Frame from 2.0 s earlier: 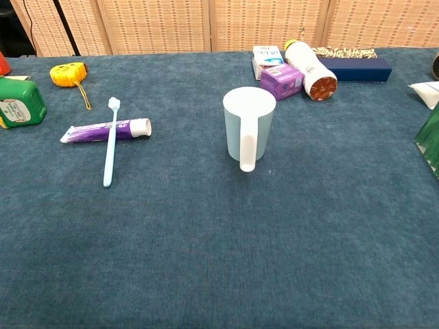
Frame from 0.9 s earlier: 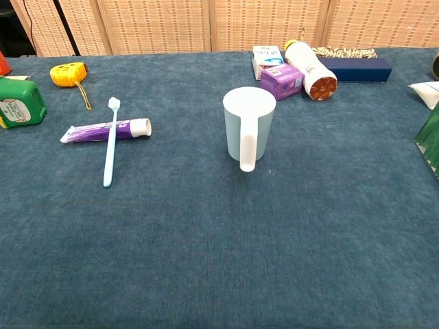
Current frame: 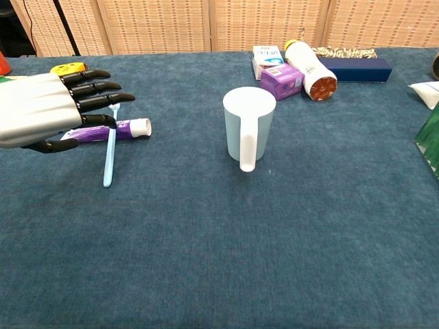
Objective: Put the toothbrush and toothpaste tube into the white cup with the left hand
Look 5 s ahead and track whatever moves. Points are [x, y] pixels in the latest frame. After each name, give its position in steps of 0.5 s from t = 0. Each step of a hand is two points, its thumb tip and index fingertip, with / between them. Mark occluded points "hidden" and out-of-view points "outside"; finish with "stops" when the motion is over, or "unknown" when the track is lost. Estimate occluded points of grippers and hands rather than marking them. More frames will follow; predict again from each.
light blue toothbrush: [111, 142] [111, 142] [111, 142] [111, 142] [109, 143] [108, 132] [105, 82] [103, 6] [138, 3] [209, 14] [250, 42]
left robot hand: [77, 143]/[115, 127] [91, 151]/[126, 135] [100, 151]/[126, 142] [105, 153]/[128, 145] [109, 153]/[117, 150] [109, 145]/[116, 141] [105, 97]/[116, 93] [100, 27]/[114, 22] outside [197, 6]/[211, 6] [247, 35]/[258, 35]

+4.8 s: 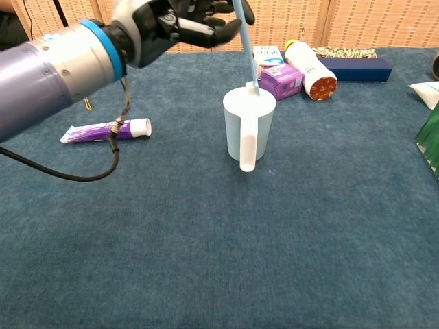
light blue toothbrush: [244, 31] [259, 59] [257, 87] [240, 104] [233, 108] stops
left robot hand: [239, 23]/[252, 23] [258, 54]/[268, 53] [260, 70]/[273, 56] [237, 50]/[244, 20] [162, 19]/[165, 0] [107, 70]/[118, 42] [106, 119]/[120, 84] [123, 130]/[131, 108] [128, 130]/[134, 114] [126, 138]/[133, 119] [124, 138]/[131, 120]

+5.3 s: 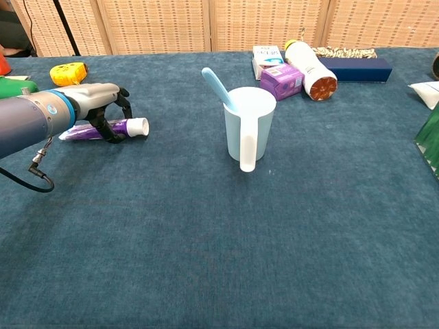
light blue toothbrush: [233, 108] [233, 108] [233, 108] [233, 108] [233, 108] [233, 108] [233, 108] [233, 108] [233, 108] [232, 106] [231, 98]
purple toothpaste tube: [106, 130] [120, 109] [125, 88] [139, 62] [199, 3] [239, 17] [236, 40] [244, 58] [244, 77] [245, 93] [244, 104]
left robot hand: [123, 138]/[129, 120] [131, 110]/[132, 85] [126, 80]/[132, 71] [139, 53]/[147, 43] outside outside [239, 17]/[247, 6] [248, 39]/[255, 28] [249, 61]/[255, 49] [251, 77]/[258, 61] [250, 84]/[261, 53]

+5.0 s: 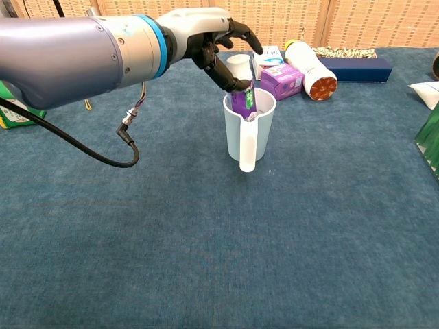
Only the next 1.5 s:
left robot hand: [250, 84]/[261, 53] [202, 32]/[210, 0] [54, 51]/[63, 0] outside

